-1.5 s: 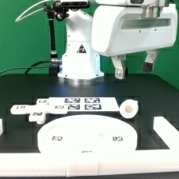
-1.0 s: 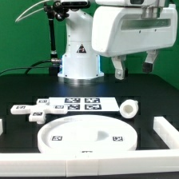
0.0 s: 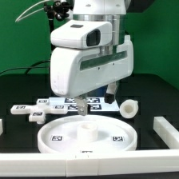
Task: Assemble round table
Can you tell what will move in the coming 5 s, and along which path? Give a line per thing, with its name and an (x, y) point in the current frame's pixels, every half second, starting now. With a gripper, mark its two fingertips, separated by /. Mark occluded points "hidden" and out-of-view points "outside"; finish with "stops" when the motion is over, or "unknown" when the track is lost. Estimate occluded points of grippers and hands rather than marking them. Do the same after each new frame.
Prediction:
white round tabletop: (87, 137) (87, 137) (87, 137) (87, 137) (86, 138) (100, 136) (111, 136) (115, 137) stops
gripper: (87, 113)/(107, 103) (82, 130)/(102, 118) (76, 141)/(96, 128) (78, 140)/(95, 130) (80, 139)/(93, 131) (93, 138)/(105, 129) (107, 137)/(118, 129) (110, 137)/(121, 129) (104, 139)/(121, 126) (102, 108)/(123, 101) (103, 107)/(124, 101)

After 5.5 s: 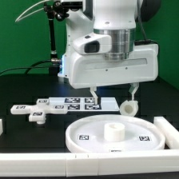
white cylindrical table leg: (129, 109) (129, 109) (129, 109) (129, 109) (129, 109) (129, 109) (129, 109) (129, 109) (128, 109) (127, 107) (127, 101)
gripper: (100, 104)/(127, 100) (102, 104)/(131, 104) (111, 103)/(135, 107) (114, 105)/(139, 108) (112, 105)/(137, 108) (113, 105)/(139, 108) (114, 106)/(139, 109) (117, 108)/(142, 111) (115, 110)/(141, 112) (120, 110)/(136, 112) (119, 93)/(135, 94)

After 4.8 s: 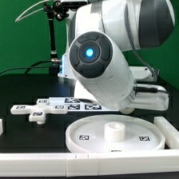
white cylindrical table leg: (127, 105) (127, 96) (128, 90) (132, 92) (127, 92) (125, 92) (121, 92) (119, 95) (115, 100) (115, 104) (117, 105)
gripper: (120, 104)/(136, 105) (119, 91)/(136, 91) (120, 89)/(138, 89) (123, 93)/(142, 91) (117, 86)/(138, 84) (116, 88)/(137, 86) (111, 85)/(133, 83) (107, 87)/(128, 85) (104, 91)/(124, 90) (107, 94)/(126, 92) (107, 95)/(127, 93)

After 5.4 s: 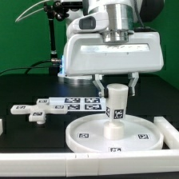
white cylindrical table leg: (116, 107) (115, 112) (114, 112) (113, 112) (111, 112) (111, 112) (111, 112) (111, 112) (112, 112) (112, 112) (113, 113)
gripper: (107, 98)/(127, 96) (106, 102)/(126, 101) (101, 103)/(130, 101) (95, 97)/(126, 94) (91, 96)/(122, 93) (98, 100)/(128, 95) (94, 105)/(124, 99) (101, 104)/(120, 100) (100, 104)/(120, 101) (103, 102)/(122, 102) (105, 101)/(122, 103)

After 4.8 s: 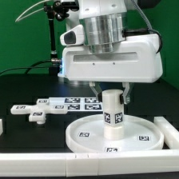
gripper: (104, 102)/(122, 103) (109, 100)/(120, 104) (115, 101)/(118, 106) (121, 100)/(118, 106) (116, 98)/(122, 107) (110, 99)/(128, 105) (106, 99)/(135, 101) (103, 103)/(136, 100) (103, 105)/(133, 99) (107, 106)/(131, 98) (110, 108)/(125, 99)

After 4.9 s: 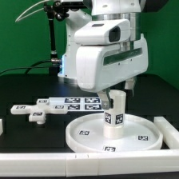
white round tabletop: (114, 134) (114, 134) (114, 134) (114, 134) (115, 135) (112, 136) (109, 136) stops
white cylindrical table leg: (114, 113) (114, 113) (114, 113) (114, 113) (115, 113) (114, 114) (110, 114) (110, 115) (108, 115) (107, 115) (107, 115)
gripper: (110, 108)/(126, 99) (113, 108)/(119, 99) (123, 108)/(115, 99) (124, 109)/(109, 100) (119, 108)/(109, 102) (117, 108)/(108, 102) (107, 109)/(106, 102) (104, 108)/(109, 103) (97, 108)/(110, 103) (96, 108)/(113, 104) (96, 107)/(116, 105)

